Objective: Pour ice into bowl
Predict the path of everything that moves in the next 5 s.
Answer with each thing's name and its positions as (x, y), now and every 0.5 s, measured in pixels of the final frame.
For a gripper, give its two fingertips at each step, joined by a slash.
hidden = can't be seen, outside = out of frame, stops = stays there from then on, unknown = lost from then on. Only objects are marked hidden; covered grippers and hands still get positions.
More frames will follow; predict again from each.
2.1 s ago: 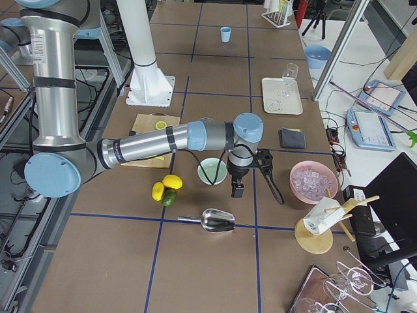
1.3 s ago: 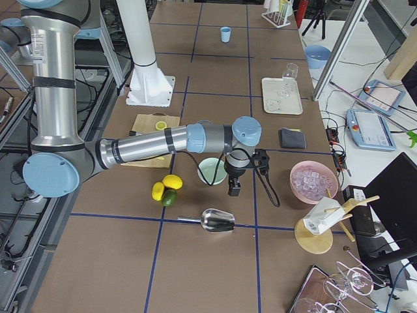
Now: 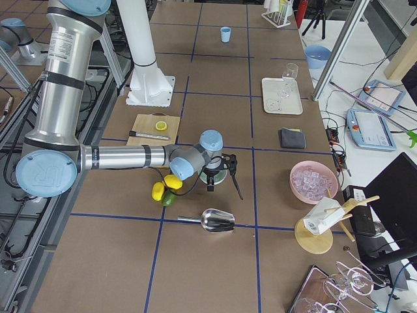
pale green bowl: (213, 171) (214, 169) (215, 166) (215, 148) (216, 116) (217, 83) (219, 70) (220, 70) (220, 74) stops
robot's left gripper: outside outside outside outside outside outside outside outside outside (237, 0)/(231, 5) (232, 14)/(227, 19)
robot's right gripper: (212, 172)/(211, 188) (210, 178)/(210, 190) (213, 179)/(213, 183) (214, 161)/(214, 163) (219, 128)/(218, 129) (212, 94)/(212, 95) (213, 73)/(213, 74) (213, 79)/(213, 80) (216, 74)/(212, 80) (221, 68)/(214, 80) (222, 72)/(214, 84)

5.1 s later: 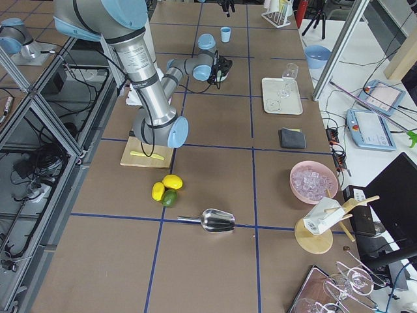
robot's left gripper: (231, 15)/(226, 20) (224, 18)/(222, 23) (221, 22)/(219, 27) (217, 26)/(216, 32) (218, 30)/(217, 36) (220, 33)/(220, 39) (221, 32)/(221, 39) (223, 32)/(223, 39) (224, 32)/(225, 38) stops

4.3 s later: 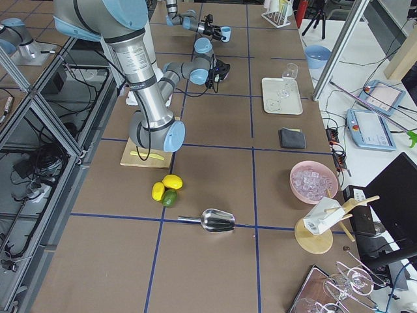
light blue cup: (225, 34) (226, 33) (227, 33) (227, 37) (226, 43) (225, 48) (221, 53) (222, 52) (222, 51) (223, 49) (224, 47)
robot's left gripper: (225, 32)/(225, 39) (226, 33)/(226, 39) (227, 33)/(228, 39) (232, 37)/(232, 43) (234, 41)/(231, 48) (228, 47)/(224, 56) (226, 51)/(222, 60) (226, 53)/(222, 60) (226, 52)/(222, 58) (226, 48)/(224, 53) (227, 45)/(225, 50)
robot's right gripper: (220, 76)/(213, 88) (220, 76)/(213, 88) (220, 76)/(213, 88) (220, 76)/(213, 88) (221, 78)/(213, 90) (224, 85)/(216, 97) (228, 90)/(221, 102) (230, 92)/(223, 105) (234, 92)/(227, 104) stops

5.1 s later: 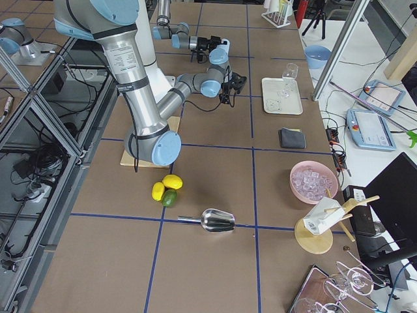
light blue cup: (224, 47) (223, 44) (223, 42) (222, 39) (224, 34) (225, 29) (225, 29) (226, 32) stops
robot's left gripper: (227, 44)/(225, 50) (227, 40)/(224, 48) (226, 43)/(222, 52) (224, 37)/(222, 46) (225, 31)/(225, 38) (226, 29)/(227, 34) (227, 31)/(227, 36) stops

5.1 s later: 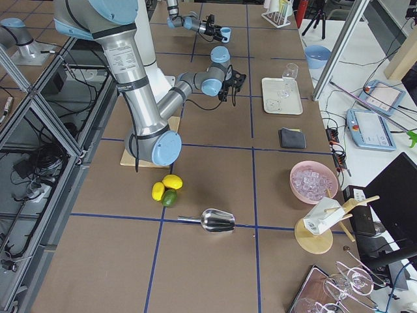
robot's left gripper: (227, 33)/(227, 40) (226, 32)/(226, 40) (225, 29)/(225, 36) (225, 25)/(225, 32) (228, 20)/(227, 27) (236, 11)/(234, 21) (244, 1)/(241, 11) outside/(246, 5) outside outside/(236, 2) outside/(236, 2)
robot's right gripper: (232, 87)/(225, 100) (232, 87)/(225, 100) (232, 86)/(225, 99) (232, 85)/(225, 98) (232, 85)/(225, 98) (230, 83)/(223, 97) (227, 82)/(221, 95) (219, 77)/(214, 90) (216, 71)/(211, 83) (217, 69)/(213, 79) (215, 75)/(212, 84)

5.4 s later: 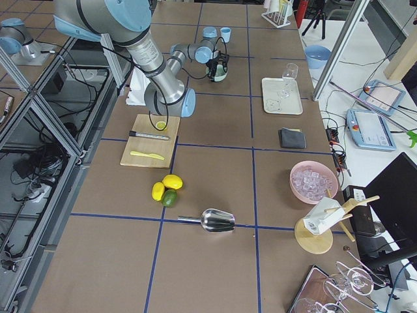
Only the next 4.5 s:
pale green bowl: (218, 73) (221, 78) (222, 91) (218, 122) (214, 153) (213, 160) (213, 162) stops
robot's left gripper: outside/(236, 1) outside/(236, 1) outside/(237, 1) outside/(237, 1) outside/(237, 1) outside/(237, 1) outside/(237, 1) outside/(237, 1) outside/(236, 0) outside
robot's right gripper: (213, 80)/(212, 82) (216, 76)/(216, 77) (219, 96)/(218, 96) (217, 135)/(216, 136) (214, 167)/(213, 168) (212, 174)/(212, 175) (212, 173)/(212, 176) (216, 163)/(213, 181) (225, 173)/(224, 192) (235, 187)/(239, 208)

